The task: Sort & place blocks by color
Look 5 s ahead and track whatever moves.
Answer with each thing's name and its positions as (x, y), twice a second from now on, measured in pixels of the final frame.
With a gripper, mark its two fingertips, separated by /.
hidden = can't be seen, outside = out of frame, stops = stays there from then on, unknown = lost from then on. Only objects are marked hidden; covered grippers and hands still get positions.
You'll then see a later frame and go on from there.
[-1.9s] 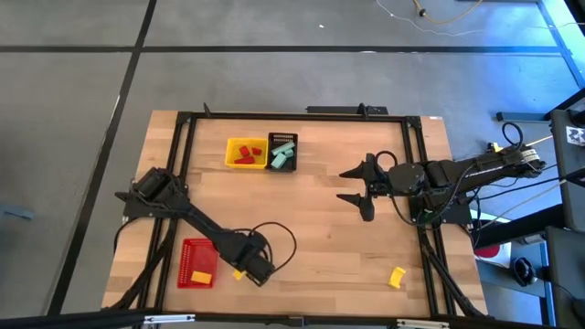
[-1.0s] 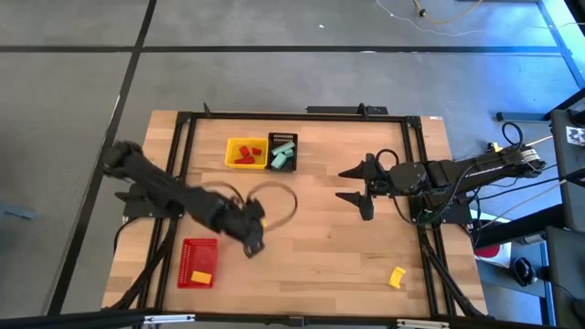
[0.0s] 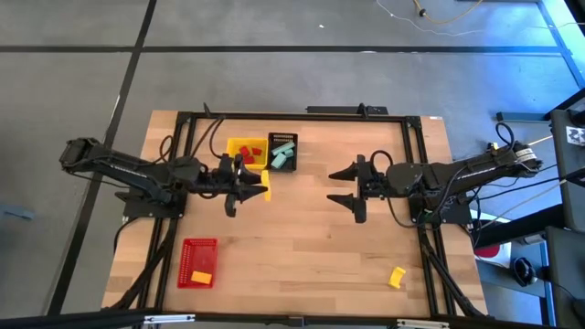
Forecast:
long yellow block: (266, 186) (266, 186) (245, 218) (228, 241) (216, 249) (204, 258) (199, 261) stops
robot's left gripper: (269, 181)/(268, 187) (269, 182)/(268, 188) (267, 193)/(266, 199) (213, 257)/(214, 263) (200, 256)/(202, 262) (196, 255)/(202, 266) (231, 212)/(234, 225) (269, 170)/(269, 184) stops
robot's right gripper: (327, 196)/(329, 177) (327, 196)/(329, 177) (327, 196)/(329, 177) (327, 197)/(330, 178) (327, 196)/(330, 177) (327, 196)/(330, 177) (327, 196)/(330, 177) (327, 196)/(330, 177) (327, 194)/(330, 178) (361, 249)/(375, 244) (390, 277)/(408, 272)

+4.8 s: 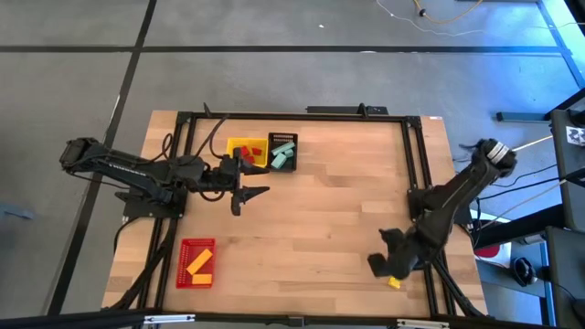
yellow arch block: (397, 277) hidden hidden hidden hidden hidden (324, 220) (309, 203) (295, 189) (289, 190) (289, 192)
robot's left gripper: (270, 172)/(270, 187) (269, 170)/(270, 185) (269, 167)/(271, 182) (269, 167)/(271, 181) (269, 166)/(271, 181) (269, 166)/(271, 180) (270, 171)/(270, 186) (269, 174)/(270, 190) (269, 171)/(270, 188) (284, 182)/(284, 199) (292, 184)/(290, 201)
robot's right gripper: (382, 273)/(401, 270) (387, 287)/(400, 275) (390, 298)/(401, 284) (388, 293)/(397, 281) (394, 287)/(398, 282) (380, 261)/(381, 259) (314, 224)/(314, 222) (298, 200)/(298, 198) (297, 199)/(297, 197) (289, 197)/(289, 196) (290, 201)/(290, 200)

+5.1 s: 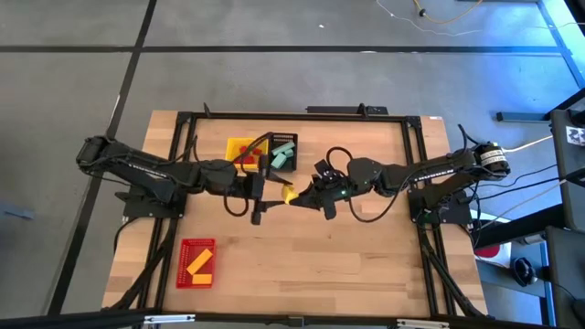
yellow arch block: (289, 193) (290, 195) (275, 189) (258, 181) (253, 176) (241, 208) (215, 242) (196, 255) stops
robot's left gripper: (292, 186)/(290, 202) (292, 191)/(290, 200) (281, 189)/(280, 198) (258, 181)/(258, 189) (257, 174)/(257, 181) (257, 184)/(256, 192) (207, 253)/(207, 258) (193, 254)/(194, 261) (192, 253)/(194, 263) (234, 215)/(234, 222) (246, 172)/(246, 172)
robot's right gripper: (290, 201)/(290, 201) (290, 202)/(290, 201) (305, 201)/(306, 194) (334, 185)/(337, 173) (333, 178)/(335, 162) stops

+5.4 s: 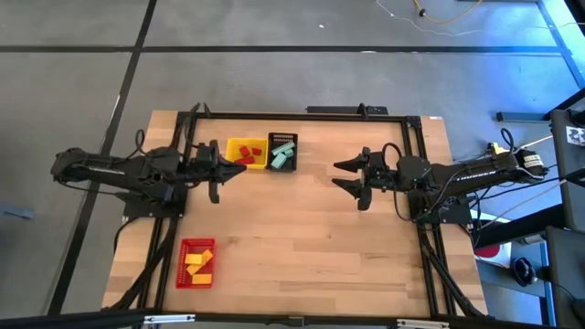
robot's left gripper: (247, 168)/(247, 168) (242, 164)/(242, 164) (230, 168)/(230, 168) (231, 188)/(231, 188) (235, 195)/(235, 195) (236, 188)/(236, 188) stops
robot's right gripper: (332, 180)/(334, 165) (332, 180)/(334, 165) (332, 180)/(334, 165) (332, 180)/(334, 165) (332, 180)/(334, 165) (332, 180)/(334, 165) (354, 182)/(354, 167) (370, 193)/(368, 177) stops

